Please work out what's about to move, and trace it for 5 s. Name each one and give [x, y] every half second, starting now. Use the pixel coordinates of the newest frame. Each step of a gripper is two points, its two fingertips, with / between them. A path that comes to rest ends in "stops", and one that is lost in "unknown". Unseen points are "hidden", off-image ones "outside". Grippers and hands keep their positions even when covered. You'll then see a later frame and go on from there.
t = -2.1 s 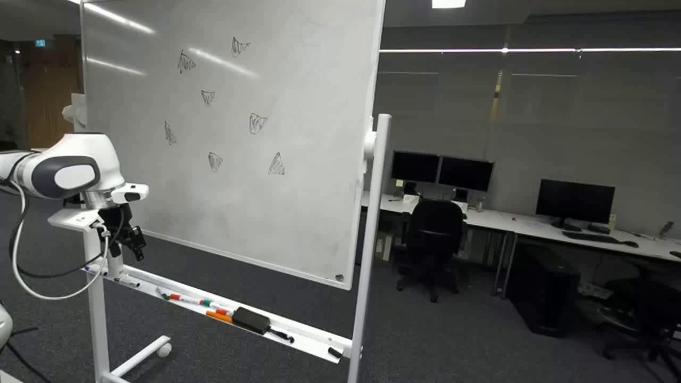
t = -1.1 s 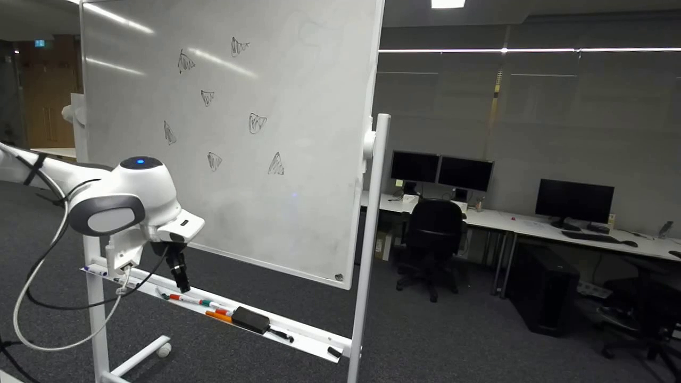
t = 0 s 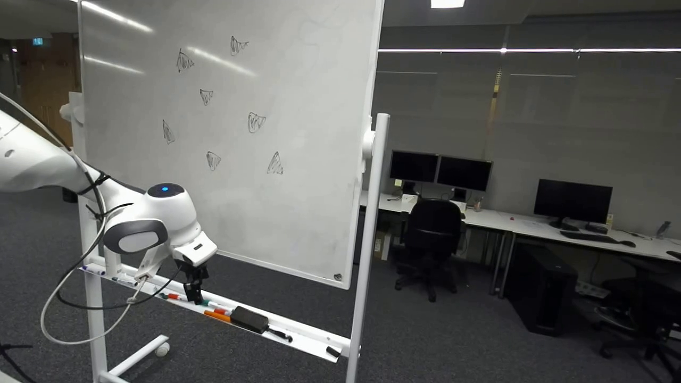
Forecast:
black whiteboard eraser: [250, 320] [250, 320] [250, 320] [250, 320] [250, 320] [250, 320] [250, 320] [248, 320] [241, 323] [235, 326] [228, 326]
gripper: [199, 302]/[203, 277] [204, 310]/[219, 288] [220, 315]/[239, 296] [229, 320]/[246, 299] [231, 316]/[245, 295] [235, 321]/[249, 299] [237, 326]/[250, 305] [240, 325]/[248, 312] [241, 326]/[249, 313] [241, 327]/[250, 314] [219, 337]/[228, 323]

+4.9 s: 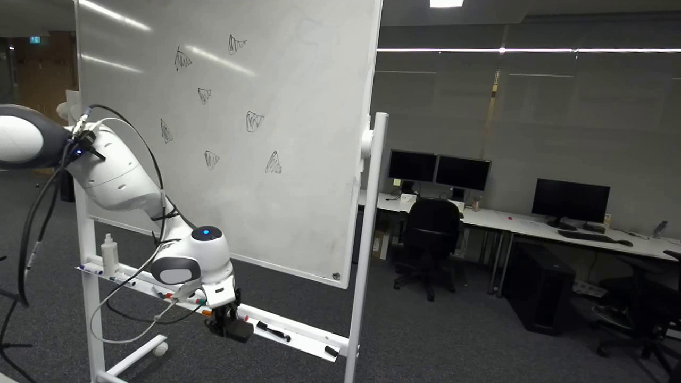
black whiteboard eraser: [231, 329] [219, 318] [214, 279] [217, 247] [218, 214] [218, 181] [217, 178] [217, 178] [220, 174] [229, 167] [238, 165]
gripper: [224, 334]/[233, 320] [213, 326]/[220, 311] [212, 287]/[215, 273] [216, 252]/[215, 241] [224, 211]/[218, 203] [221, 183]/[213, 178] [220, 181]/[212, 176] [220, 181]/[212, 176] [223, 177]/[214, 172] [235, 170]/[224, 164] [244, 169]/[233, 162]

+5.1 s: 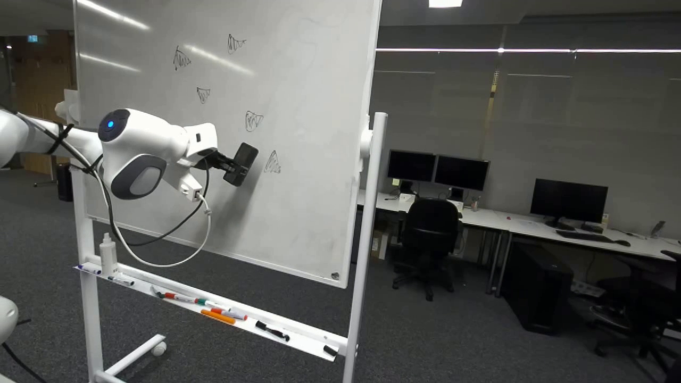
black whiteboard eraser: [240, 165] [247, 162] [254, 157] [255, 154] [253, 153] [253, 154] [255, 159] [258, 162] [265, 157] [278, 157] [281, 160]
gripper: [246, 170]/[235, 163] [254, 168]/[242, 161] [262, 163]/[249, 156] [260, 158]/[247, 150] [260, 158]/[247, 150] [259, 160]/[247, 153] [261, 165]/[249, 157] [264, 168]/[251, 161] [272, 163]/[259, 156] [284, 164]/[272, 156] [288, 166]/[276, 158]

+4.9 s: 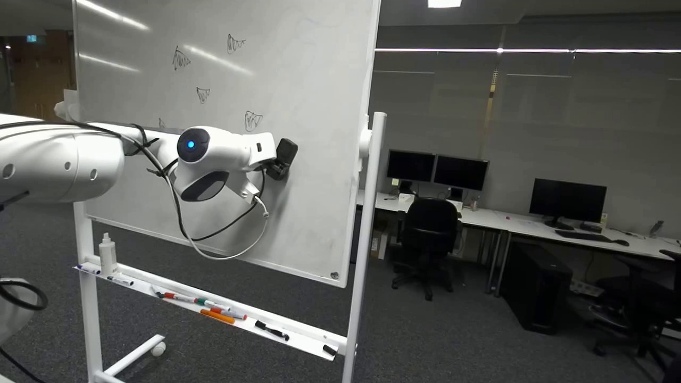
black whiteboard eraser: [282, 160] [277, 160] [266, 161] [254, 162] [252, 162] [262, 162] [276, 162] [287, 163] [281, 163] [265, 164] [237, 167]
gripper: [288, 166]/[276, 158] [284, 166]/[271, 159] [270, 167]/[257, 162] [260, 166]/[246, 162] [258, 166]/[244, 162] [265, 166]/[251, 162] [287, 167]/[274, 162] [295, 169]/[281, 163] [290, 168]/[277, 163] [273, 169]/[259, 164] [243, 171]/[229, 167]

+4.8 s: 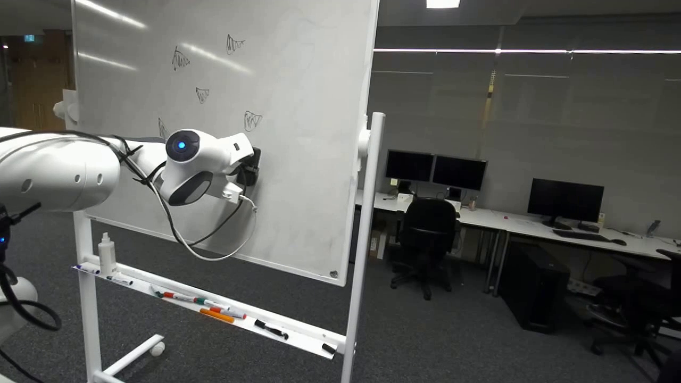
black whiteboard eraser: [248, 167] [220, 166] [211, 166] [203, 165] [199, 165] [197, 165] [197, 165] [197, 165] [192, 165] stops
gripper: [255, 171]/[241, 167] [227, 169]/[213, 166] [217, 170]/[204, 166] [211, 169]/[198, 165] [203, 169]/[191, 165] [203, 169]/[191, 166] [203, 169]/[191, 166] [203, 170]/[191, 166] [199, 171]/[186, 168] stops

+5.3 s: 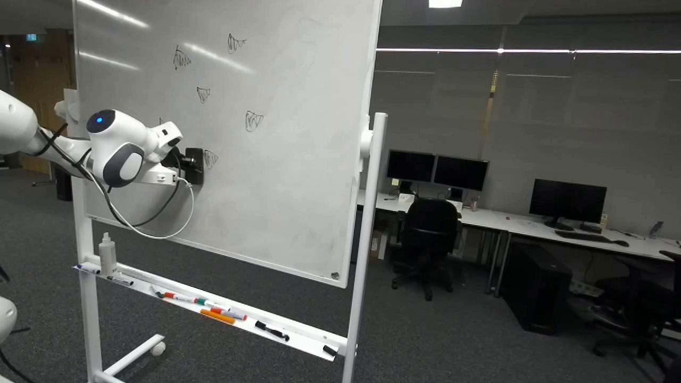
black whiteboard eraser: [195, 166] [196, 166] [207, 162] [219, 157] [221, 156] [194, 162] [170, 168] [156, 169] [143, 169] [136, 167] [139, 161]
gripper: [201, 168]/[188, 167] [202, 168]/[190, 167] [214, 164]/[201, 163] [233, 158]/[221, 156] [233, 157]/[221, 155] [204, 163]/[191, 163] [176, 170]/[163, 170] [148, 171]/[132, 172] [142, 171]/[125, 172] [142, 171]/[125, 172] [149, 156]/[134, 158]

